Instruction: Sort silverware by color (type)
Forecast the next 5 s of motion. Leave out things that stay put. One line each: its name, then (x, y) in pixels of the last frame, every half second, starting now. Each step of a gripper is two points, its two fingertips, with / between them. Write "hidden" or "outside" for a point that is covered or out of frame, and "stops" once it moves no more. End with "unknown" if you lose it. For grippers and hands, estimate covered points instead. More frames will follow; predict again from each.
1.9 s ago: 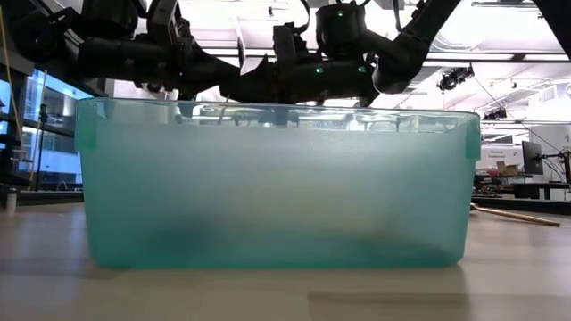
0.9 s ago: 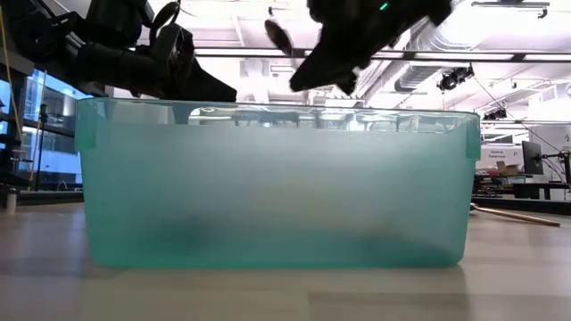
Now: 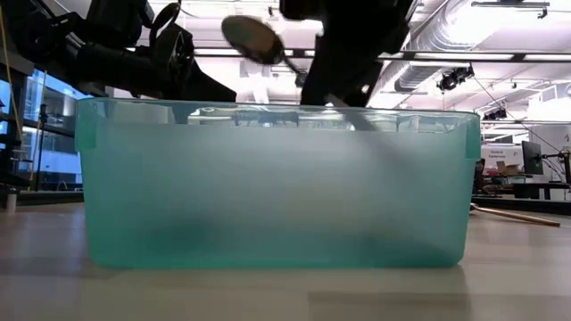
translucent teal plastic bin: (278, 183) (292, 183) (305, 183) stops
copper spoon: (310, 91) (323, 115) (335, 138) (341, 184) (344, 199) (349, 203) (352, 205) (351, 208) (348, 212) hidden hidden
robot's left gripper: (235, 84)/(235, 79) (235, 85)/(235, 79) (234, 89)/(234, 84) (234, 89)/(234, 85) (232, 94)/(233, 90) (231, 97)/(232, 93) (231, 98)/(231, 94) (230, 100)/(231, 96) stops
robot's right gripper: (307, 101)/(307, 101) (314, 144)/(314, 144) (339, 153)/(339, 153) (335, 141)/(334, 157) (290, 134)/(290, 136) (261, 141)/(261, 142) (281, 132)/(281, 132) (290, 155)/(290, 155) (257, 125)/(257, 125) (345, 125)/(345, 128) (392, 140)/(392, 140)

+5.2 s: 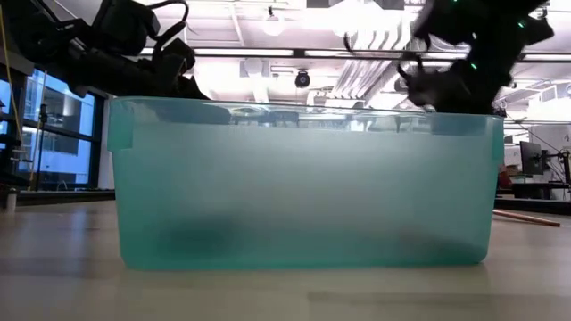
robot's left gripper: (229, 105)/(230, 101) (218, 90)/(218, 89) (195, 95)/(195, 95) (188, 75)/(188, 75) (180, 63)/(180, 63) (176, 64)/(176, 64) (176, 66)/(176, 66) (167, 58)/(167, 58) (156, 56)/(156, 56) (155, 60)/(155, 60) (155, 61)/(155, 61)
robot's right gripper: (426, 170)/(427, 171) (467, 203)/(478, 203) (470, 215)/(474, 216) (420, 181)/(420, 181) (335, 122)/(335, 122) (280, 152)/(280, 152) (281, 178)/(281, 178) (281, 180)/(284, 180) (270, 147)/(270, 147) (237, 141)/(237, 141) (290, 115)/(290, 115)

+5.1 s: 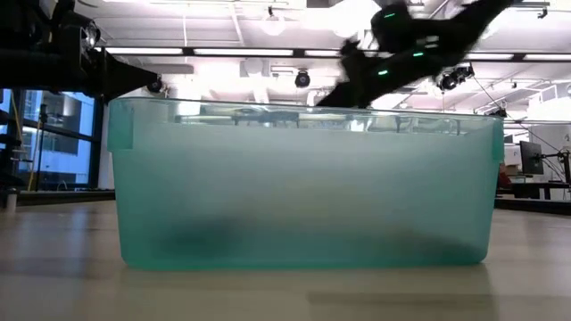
robot's left gripper: (155, 62)/(155, 62) (155, 63)/(155, 63) (155, 73)/(155, 73) (155, 75)/(155, 75) (155, 78)/(155, 78) stops
robot's right gripper: (308, 112)/(308, 112) (389, 95)/(389, 95) (419, 93)/(419, 93) (431, 92)/(431, 92) (432, 97)/(432, 97) stops

